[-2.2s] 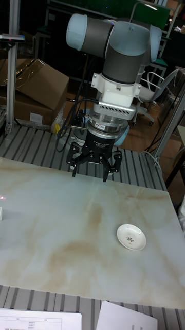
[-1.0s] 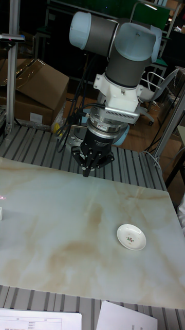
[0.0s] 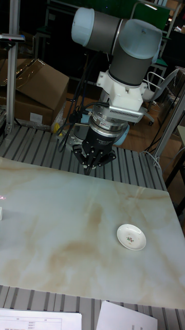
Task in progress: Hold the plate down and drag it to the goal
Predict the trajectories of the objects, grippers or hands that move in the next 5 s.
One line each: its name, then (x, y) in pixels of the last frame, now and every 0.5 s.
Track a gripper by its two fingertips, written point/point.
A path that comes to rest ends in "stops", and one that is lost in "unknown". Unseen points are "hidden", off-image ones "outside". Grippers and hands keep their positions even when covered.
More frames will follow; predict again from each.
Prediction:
black two-finger gripper: (85, 174)/(88, 175) (89, 176)/(92, 176) (95, 179)/(97, 179) (100, 184)/(104, 184) (102, 188)/(114, 188) (102, 194)/(114, 194) (103, 200)/(116, 201) (109, 209)/(123, 209) (115, 217)/(129, 217) (114, 222)/(129, 223) (115, 228)/(129, 229)

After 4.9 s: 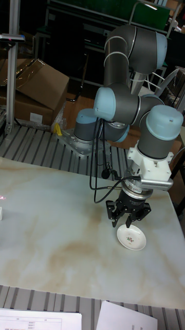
black two-finger gripper: (114, 227)/(128, 227) (116, 232)/(129, 233) (113, 234)/(126, 234) (113, 236)/(126, 236) (114, 238)/(126, 238) (113, 239)/(124, 240) (115, 240)/(124, 240) (116, 239)/(123, 239) (116, 240)/(123, 240) (116, 240)/(122, 240) (116, 237)/(121, 237)

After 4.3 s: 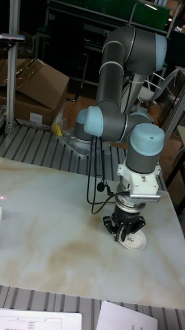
small white floral plate: (132, 237) (131, 236) (130, 236) (126, 235) (122, 234) (119, 233) (113, 232) (102, 229) (90, 226) (84, 225) (84, 227)
black two-finger gripper: (116, 241)/(123, 241) (116, 238)/(122, 238) (116, 235)/(120, 235) (115, 234)/(119, 233) (113, 232)/(117, 231) (111, 230)/(115, 230) (105, 229)/(109, 228) (93, 227)/(97, 226) (81, 224)/(85, 223) (74, 224)/(78, 222) (74, 227)/(79, 225)

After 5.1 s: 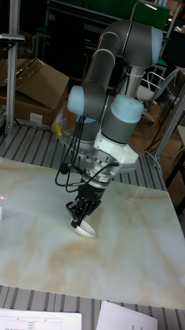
small white floral plate: (84, 228) (84, 226) (84, 224) (84, 223) (83, 222) (82, 221) (79, 220) (68, 220) (56, 220) (54, 221) (55, 222)
black two-finger gripper: (74, 227)/(79, 225) (75, 225)/(80, 223) (76, 223)/(80, 221) (77, 221)/(81, 219) (76, 219)/(80, 217) (74, 217)/(78, 216) (71, 216)/(75, 215) (60, 216)/(64, 214) (49, 216)/(54, 214) (47, 217)/(52, 215) (48, 218)/(52, 216)

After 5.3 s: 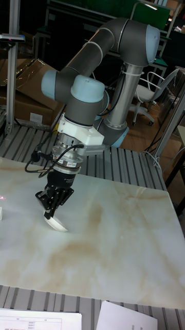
small white floral plate: (55, 222) (45, 224) (36, 224) (28, 223) (24, 224) (20, 226) (19, 225) (19, 224) (19, 224) (17, 227) (15, 229)
black two-finger gripper: (48, 219)/(52, 217) (36, 221)/(41, 219) (28, 221)/(32, 218) (19, 219)/(24, 217) (16, 221)/(21, 218) (12, 222)/(17, 219) (11, 222)/(16, 219) (10, 222)/(15, 219) (10, 221)/(15, 218) (9, 221)/(16, 217) (9, 220)/(16, 217)

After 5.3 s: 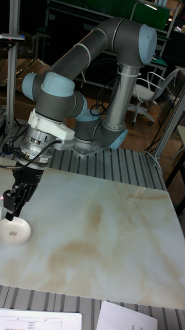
black two-finger gripper: (9, 220)/(16, 216) (18, 220)/(23, 217) (27, 219)/(30, 218) (31, 215)/(34, 214) (35, 207)/(38, 206) (39, 200)/(42, 200) (42, 199)/(45, 198) (44, 198)/(47, 198) (42, 201)/(47, 201) (34, 208)/(43, 207) (29, 213)/(41, 211)

